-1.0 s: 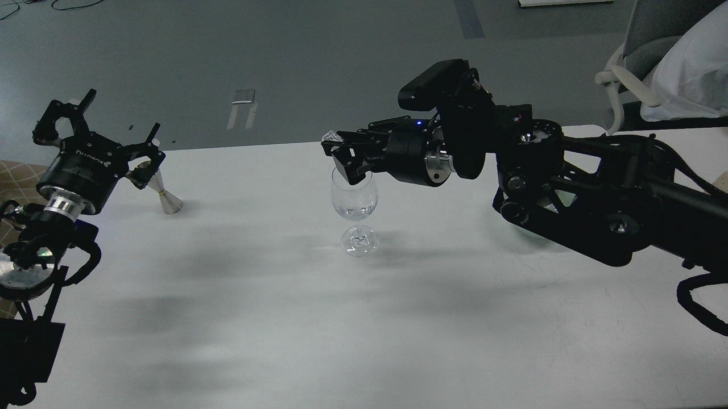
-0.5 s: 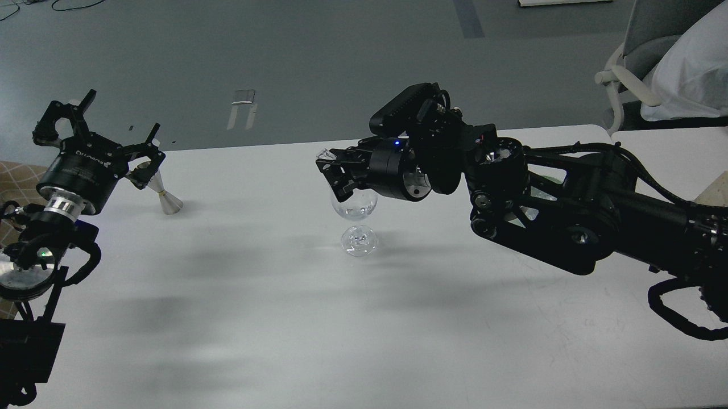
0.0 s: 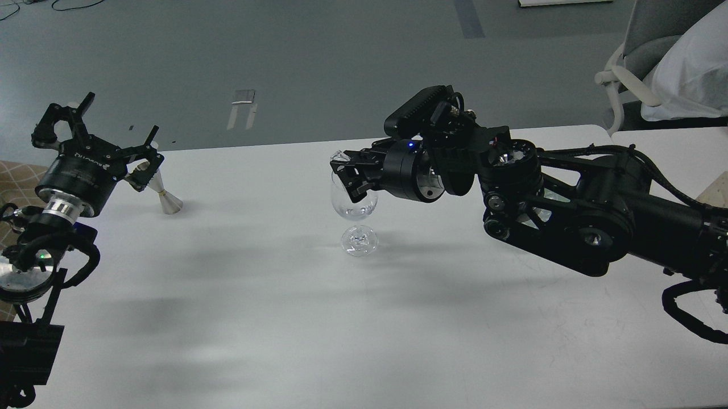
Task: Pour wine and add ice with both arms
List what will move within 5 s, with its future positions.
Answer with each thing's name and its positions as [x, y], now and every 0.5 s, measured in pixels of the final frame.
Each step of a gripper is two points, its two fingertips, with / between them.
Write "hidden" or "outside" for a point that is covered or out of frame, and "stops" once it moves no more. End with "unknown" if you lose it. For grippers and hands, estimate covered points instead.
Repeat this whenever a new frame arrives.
clear ice cube: [340, 159] [347, 161] [354, 205] [355, 211] stops
robot's left gripper: [90, 95]/[150, 126] [90, 95]/[150, 126] [88, 95]/[149, 126] [85, 94]/[146, 125] [81, 89]/[142, 122] [85, 88]/[146, 121] [69, 84]/[132, 116] [70, 84]/[133, 116] [67, 79]/[130, 112] [69, 78]/[132, 111] [74, 70]/[134, 107]
robot's right gripper: [335, 171]/[345, 163] [337, 170]/[351, 158] [332, 176]/[369, 145] [341, 43]/[390, 32] outside outside outside outside outside outside outside

